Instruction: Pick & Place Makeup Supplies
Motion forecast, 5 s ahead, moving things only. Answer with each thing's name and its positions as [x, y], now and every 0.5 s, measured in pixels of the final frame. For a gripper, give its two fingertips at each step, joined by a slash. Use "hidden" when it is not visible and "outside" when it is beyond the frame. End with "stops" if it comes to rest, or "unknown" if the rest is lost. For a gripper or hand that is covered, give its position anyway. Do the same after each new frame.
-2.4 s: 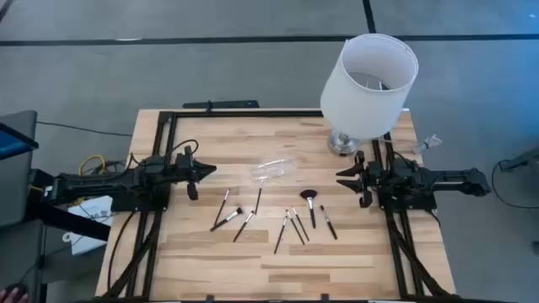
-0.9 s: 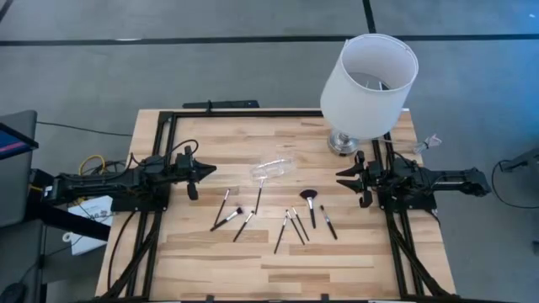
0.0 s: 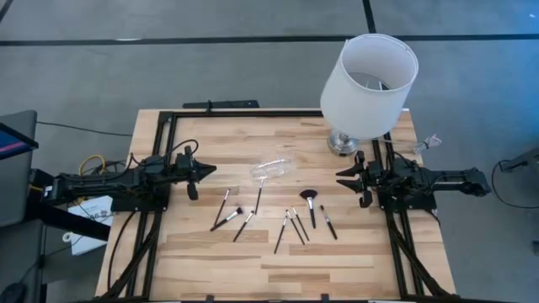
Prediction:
robot's left gripper: [217, 168]/[217, 169] [217, 168]/[217, 169] [217, 168]/[217, 169] [217, 168]/[217, 168] [216, 166]/[216, 166] [216, 160]/[217, 165] [226, 166]/[228, 173] [230, 184]/[231, 190] stops
robot's right gripper: [336, 181]/[335, 175] [336, 181]/[335, 175] [336, 181]/[335, 175] [336, 181]/[335, 175] [336, 181]/[335, 175] [336, 181]/[335, 175] [338, 178]/[337, 173] [345, 171]/[344, 166] [351, 168]/[349, 162] [346, 166]/[345, 161] [346, 166]/[345, 161]

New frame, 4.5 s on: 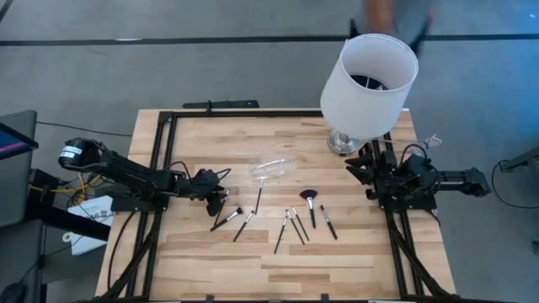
thin makeup brush: [221, 207] [221, 207] [221, 199] [230, 189] [248, 170] [260, 161] [260, 164] [259, 167] stops
robot's left gripper: [224, 189]/[227, 195] [227, 188]/[230, 193] [228, 188]/[228, 188] [246, 181]/[246, 181] [259, 162]/[259, 162] [272, 153]/[272, 153] [272, 160]/[272, 161] [267, 163]/[267, 164] [261, 155]/[262, 162] [240, 152]/[241, 161] [237, 158]/[238, 165]
robot's right gripper: [346, 166]/[345, 161] [346, 166]/[345, 161] [345, 167]/[344, 162] [340, 160]/[340, 156] [334, 160]/[334, 156] [332, 160]/[332, 156] [332, 160]/[332, 156] [332, 161]/[332, 157] [329, 166]/[328, 160] [295, 184]/[295, 174] [301, 204]/[307, 198]

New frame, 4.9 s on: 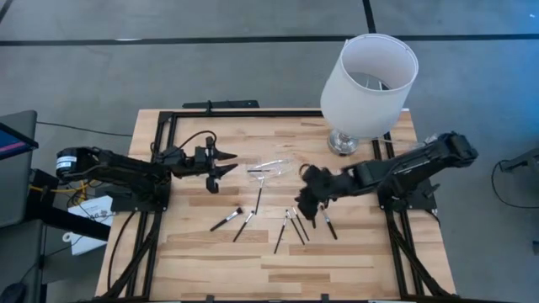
small flat makeup brush: [328, 222] [328, 222] [328, 222] [326, 215] [315, 197] [295, 171] [293, 159] [289, 156] [286, 156] [284, 156] [282, 157]
robot's right gripper: [296, 201]/[301, 194] [311, 217]/[318, 211] [319, 213]/[326, 207] [322, 213]/[325, 211] [303, 178]/[304, 178] [291, 143]/[292, 142] [287, 129]/[288, 128] [276, 141]/[276, 140] [277, 148]/[278, 147] [280, 151]/[282, 150] [265, 162]/[267, 159]

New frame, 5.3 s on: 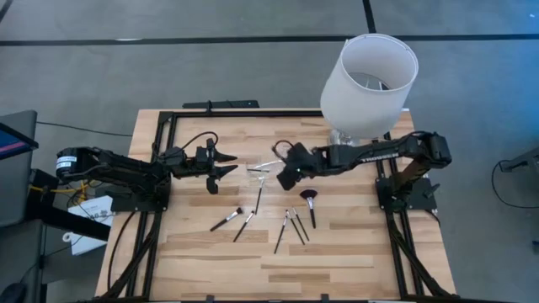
fan makeup brush: [311, 207] [311, 207] [311, 207] [310, 204] [303, 188] [292, 165] [264, 153] [263, 153] stops
robot's left gripper: [238, 159]/[238, 166] [238, 159]/[238, 166] [237, 159]/[238, 166] [237, 159]/[238, 166] [238, 159]/[238, 166] [237, 159]/[238, 166] [237, 159]/[238, 166] [238, 159]/[238, 166] [238, 159]/[238, 166] [238, 160]/[238, 166] [237, 192]/[234, 198]
robot's right gripper: [286, 174]/[292, 169] [301, 205]/[310, 200] [305, 203]/[313, 200] [304, 195]/[310, 192] [298, 189]/[300, 188] [290, 159]/[292, 157] [259, 148]/[261, 146] [258, 150]/[259, 148] [258, 155]/[259, 152] [258, 159]/[262, 151] [263, 157]/[268, 145]

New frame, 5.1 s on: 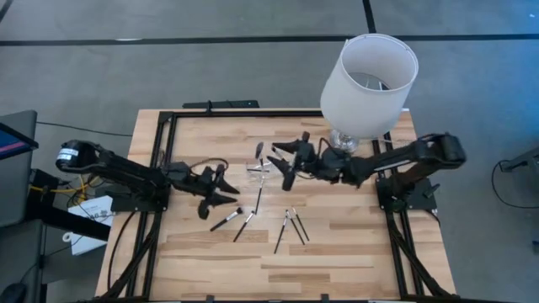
wide angled makeup brush: [227, 219] [228, 220] [229, 221] [230, 222] [229, 216] [231, 208] [244, 192] [257, 175] [267, 162] stops
robot's left gripper: [240, 194]/[238, 201] [235, 204]/[236, 210] [234, 207]/[236, 212] [236, 211]/[236, 217] [237, 211]/[238, 217] [243, 196]/[244, 197] [250, 166]/[251, 168] [272, 167]/[271, 169] stops
robot's right gripper: [268, 157]/[273, 145] [273, 161]/[277, 148] [271, 157]/[275, 144] [271, 158]/[275, 146] [271, 159]/[275, 147] [271, 159]/[275, 147] [271, 161]/[275, 149] [272, 164]/[275, 152] [275, 167]/[279, 156] [269, 167]/[274, 156] [268, 160]/[274, 150]

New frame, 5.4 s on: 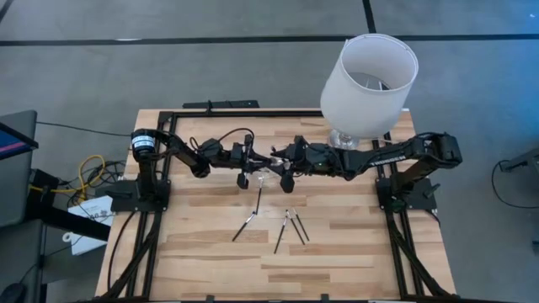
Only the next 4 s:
wide angled makeup brush: [269, 162] [269, 162] [269, 163] [270, 163] [277, 164] [277, 163] [271, 165] [264, 166] [269, 180]
robot's left gripper: [271, 162]/[270, 164] [271, 163]/[270, 165] [271, 163]/[270, 165] [271, 161]/[270, 166] [262, 153]/[262, 160] [232, 165]/[231, 171] [231, 172]/[230, 177] [231, 180]/[230, 185] [235, 194]/[234, 199]
robot's right gripper: [266, 166]/[270, 155] [267, 166]/[271, 156] [270, 162]/[270, 161] [271, 161]/[271, 161] [273, 161]/[273, 161] [271, 156]/[271, 156] [261, 163]/[261, 162] [251, 162]/[254, 156] [257, 186]/[260, 177]

